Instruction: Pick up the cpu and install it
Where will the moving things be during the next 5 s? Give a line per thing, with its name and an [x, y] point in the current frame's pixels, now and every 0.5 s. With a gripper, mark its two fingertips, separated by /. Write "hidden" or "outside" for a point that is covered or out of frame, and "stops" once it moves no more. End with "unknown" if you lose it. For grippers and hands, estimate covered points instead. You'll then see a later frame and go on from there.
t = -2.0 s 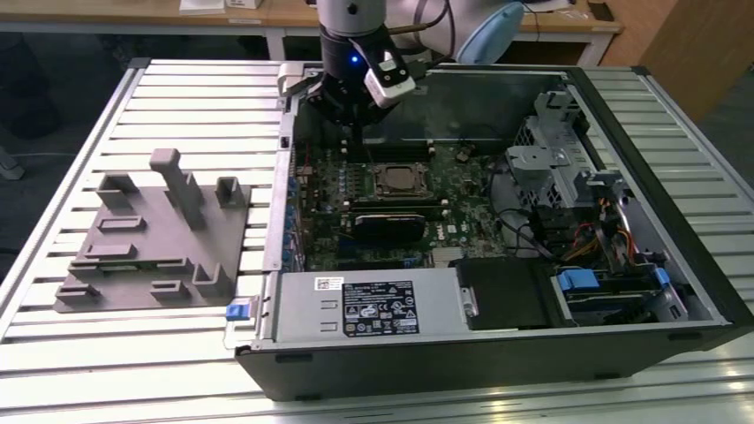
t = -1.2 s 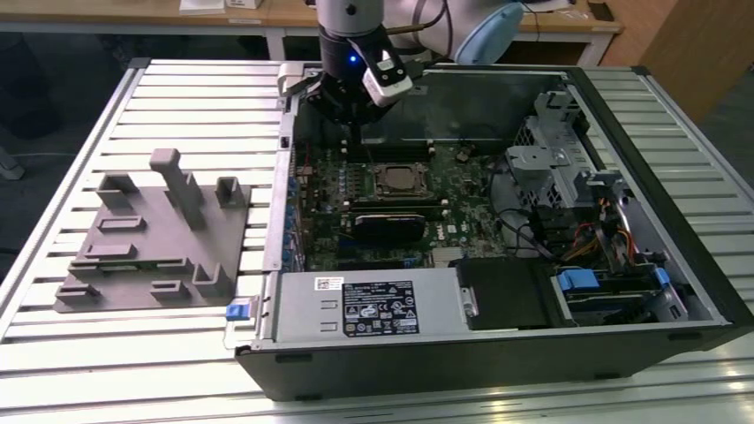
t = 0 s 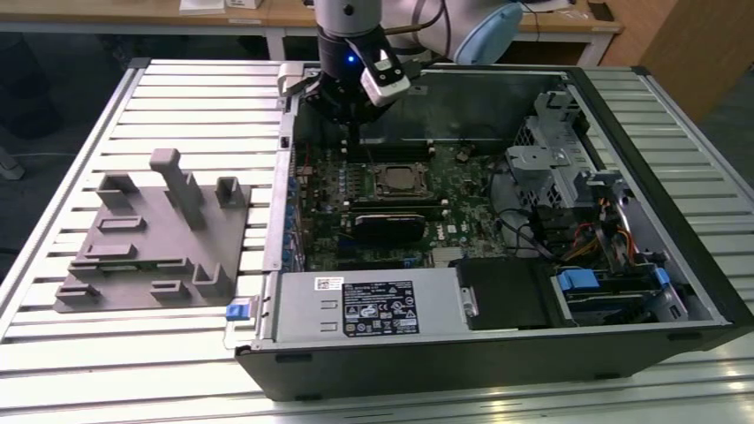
thin metal CPU socket lever: [368, 152] [368, 152] [369, 151] [370, 151] [372, 151] [373, 151] [376, 151] [383, 153] [394, 155] stops
gripper: [355, 144]/[355, 144] [357, 143]/[357, 144] [360, 143]/[360, 143] [364, 143]/[364, 143] [367, 143]/[367, 143] [370, 143]/[369, 143] [374, 143]/[374, 143] [379, 144]/[379, 144] stops

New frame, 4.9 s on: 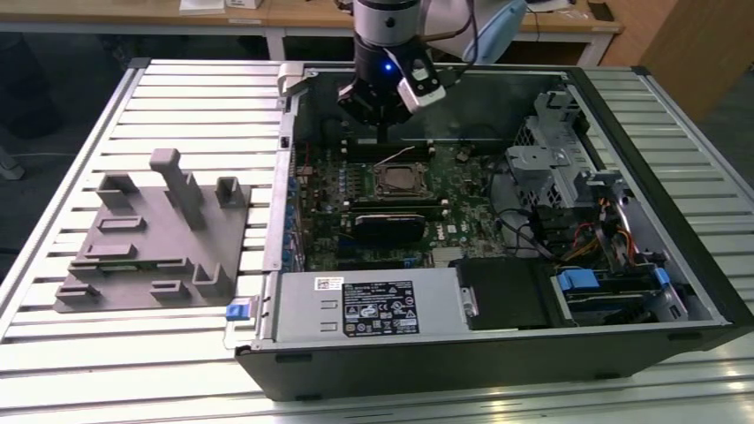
gripper: [382, 143]/[382, 143] [385, 145]/[385, 145] [388, 146]/[387, 146] [391, 147]/[391, 147] [395, 147]/[394, 147] [396, 148]/[395, 148] [397, 149]/[397, 149] [399, 150]/[399, 150] [401, 151]/[400, 151] stops

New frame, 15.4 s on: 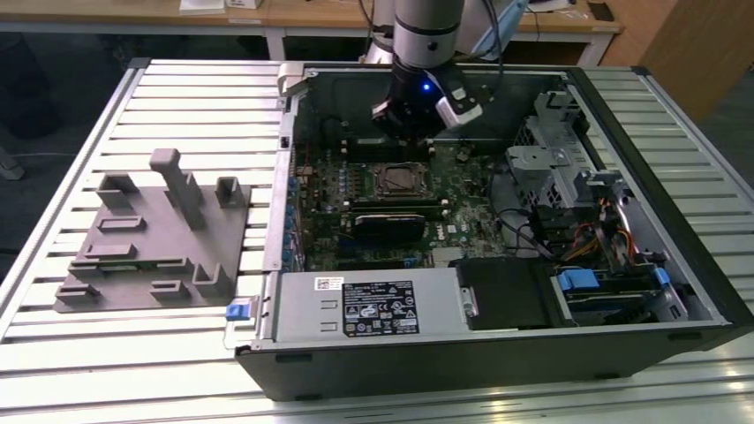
gripper: [409, 155]/[409, 155] [410, 151]/[410, 151] [411, 156]/[411, 156] [411, 161]/[411, 161] [410, 164]/[409, 164] [411, 171]/[410, 171] [412, 177]/[412, 177] [413, 181]/[413, 181] [413, 184]/[412, 184] [403, 186]/[403, 186] [394, 187]/[394, 187]

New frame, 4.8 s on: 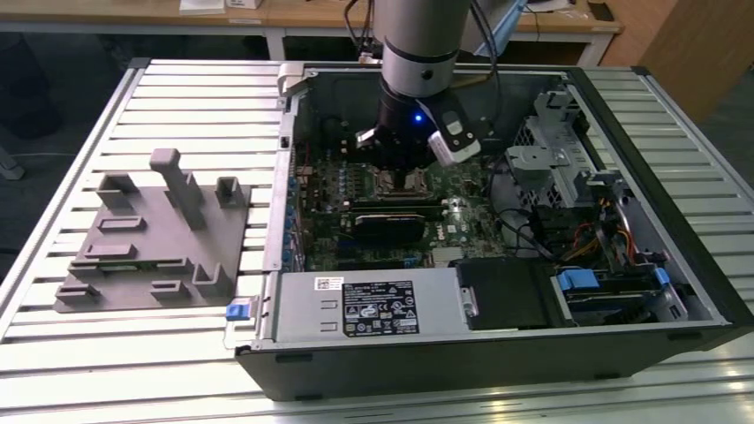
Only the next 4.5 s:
gripper: [397, 187]/[397, 187] [393, 188]/[393, 188] [392, 192]/[392, 192] [391, 195]/[391, 195] [390, 198]/[390, 198] [388, 200]/[388, 200] [385, 201]/[384, 201] [380, 199]/[380, 199] stops

